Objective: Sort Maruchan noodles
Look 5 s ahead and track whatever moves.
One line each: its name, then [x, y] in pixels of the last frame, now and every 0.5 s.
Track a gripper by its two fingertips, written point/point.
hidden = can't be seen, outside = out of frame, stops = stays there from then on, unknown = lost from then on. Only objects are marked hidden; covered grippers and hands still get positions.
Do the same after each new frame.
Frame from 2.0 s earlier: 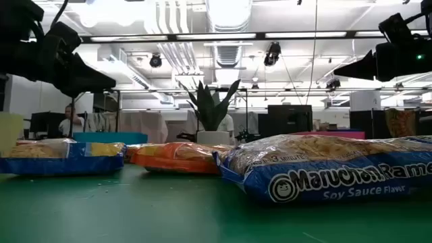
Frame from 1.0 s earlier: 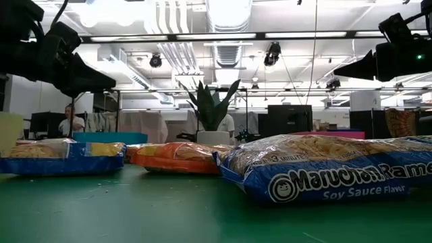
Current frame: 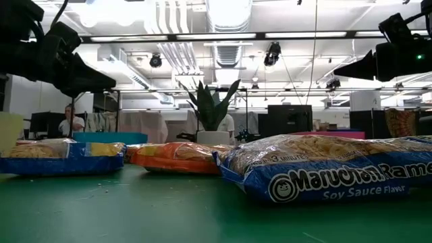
robot's left gripper: [115, 84]/[114, 83] [115, 84]/[114, 83] [115, 84]/[114, 83] [115, 83]/[115, 82] [112, 20]/[112, 17] outside [191, 28]/[191, 26] [217, 77]/[218, 77] [233, 104]/[234, 104] [249, 115]/[250, 115] [249, 126]/[250, 127]
robot's right gripper: [334, 83]/[334, 83] [334, 83]/[334, 83] [334, 83]/[334, 83] [333, 81]/[333, 81] [332, 75]/[332, 75] [324, 67]/[324, 67] [308, 74]/[308, 74] [322, 108]/[322, 108] [314, 125]/[314, 125] [310, 125]/[319, 130] [300, 132]/[320, 147]

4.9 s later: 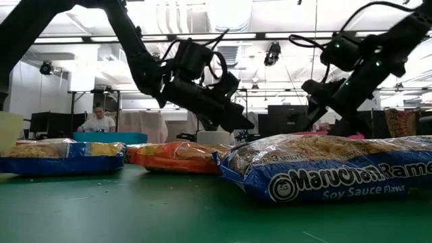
red ramen packet: hidden hidden hidden hidden [261, 142] [271, 117] [286, 90] [311, 112] [309, 120] [308, 128] [306, 132]
robot's left gripper: [249, 124]/[251, 124] [252, 142]/[253, 143] [250, 147]/[252, 148] [250, 148]/[251, 149] [248, 133]/[249, 133] [220, 70]/[221, 70] [187, 33]/[187, 31] [183, 29]/[183, 28] stops
robot's right gripper: [302, 132]/[321, 144] [297, 135]/[316, 151] [277, 139]/[294, 154] [270, 138]/[279, 149] [271, 133]/[271, 133] [267, 89]/[267, 89] [290, 71]/[290, 71] [312, 92]/[312, 92] [307, 96]/[307, 96] [304, 112]/[304, 112] [300, 118]/[300, 118]

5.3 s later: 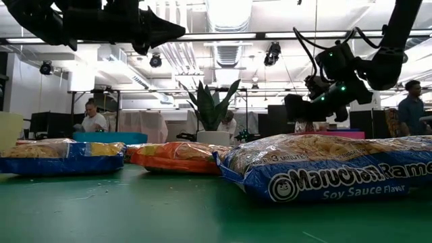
robot's left gripper: [183, 32]/[183, 31] [183, 32]/[183, 31] [183, 33]/[183, 32] [182, 52]/[182, 50] [176, 71]/[177, 70] [163, 94]/[162, 93] [163, 95]/[163, 93] [172, 117]/[175, 109] [177, 135]/[186, 123] [180, 142]/[192, 129] [181, 145]/[195, 133]
robot's right gripper: [296, 120]/[299, 121] [287, 131]/[294, 131] [287, 129]/[295, 127] [280, 101]/[288, 102] [266, 77]/[272, 85] [275, 111]/[280, 116] [262, 130]/[263, 131] [226, 139]/[226, 139] [233, 166]/[233, 166] [235, 170]/[235, 170] [235, 171]/[235, 171]

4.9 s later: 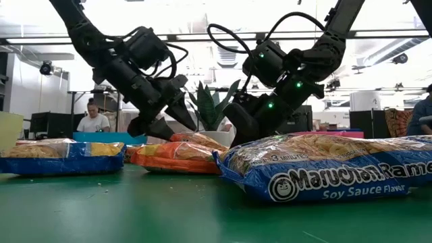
orange ramen packet: [198, 145] [200, 144] [201, 132] [202, 121] [198, 98] [149, 58] [54, 32] [3, 30] hidden hidden hidden
robot's left gripper: [180, 141]/[193, 129] [193, 149]/[205, 136] [200, 140]/[203, 137] [201, 115]/[203, 113] [191, 87]/[192, 85] [156, 43]/[155, 41] outside outside outside outside outside
robot's right gripper: [235, 171]/[235, 171] [236, 171]/[236, 171] [230, 160]/[231, 161] [230, 112]/[236, 115] [241, 92]/[245, 95] [243, 94]/[247, 97] [240, 90]/[244, 94] stops

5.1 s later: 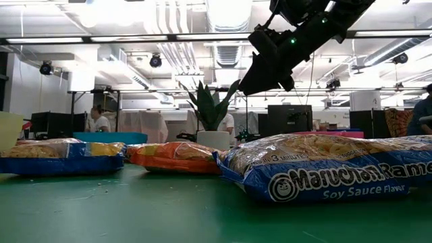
blue ramen packet: [61, 157] [61, 157] [61, 157] [61, 157] [63, 157] [65, 157] [65, 157] [72, 157] [82, 156] [92, 155] [104, 155]
robot's left gripper: outside outside [115, 70]/[112, 70] [96, 125]/[92, 125] [91, 143]/[87, 144] [130, 120]/[128, 122] [107, 134]/[103, 134] [135, 135]/[134, 137] [116, 112]/[113, 111] [82, 141]/[78, 142] [139, 126]/[138, 128]
robot's right gripper: [240, 90]/[244, 94] [239, 90]/[244, 93] [240, 91]/[244, 95] [240, 109]/[240, 109] [237, 112]/[237, 112] [237, 112]/[237, 112] [237, 112]/[237, 112] [236, 111]/[236, 111] [231, 105]/[231, 105] [224, 97]/[228, 101] [221, 94]/[230, 104]

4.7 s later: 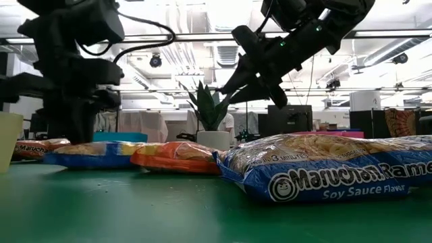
blue ramen packet: [99, 155] [106, 155] [106, 155] [107, 155] [107, 154] [108, 153] [113, 151] [118, 150] [107, 147] [100, 138] [99, 134]
robot's left gripper: [89, 147]/[86, 148] [125, 123]/[122, 124] [95, 143]/[92, 143] [91, 150]/[87, 151] [98, 155]/[95, 155] [100, 154]/[97, 155] [113, 147]/[111, 147] [119, 145]/[117, 145] [124, 99]/[121, 98] [123, 80]/[117, 74] [122, 103]/[110, 91]
robot's right gripper: [222, 95]/[229, 102] [221, 93]/[231, 104] [201, 107]/[211, 119] [162, 141]/[175, 151] [157, 133]/[169, 143] [141, 140]/[152, 154] [133, 132]/[145, 148] [140, 143]/[143, 146] [131, 131]/[131, 131] [119, 115]/[119, 115] [118, 109]/[118, 109]

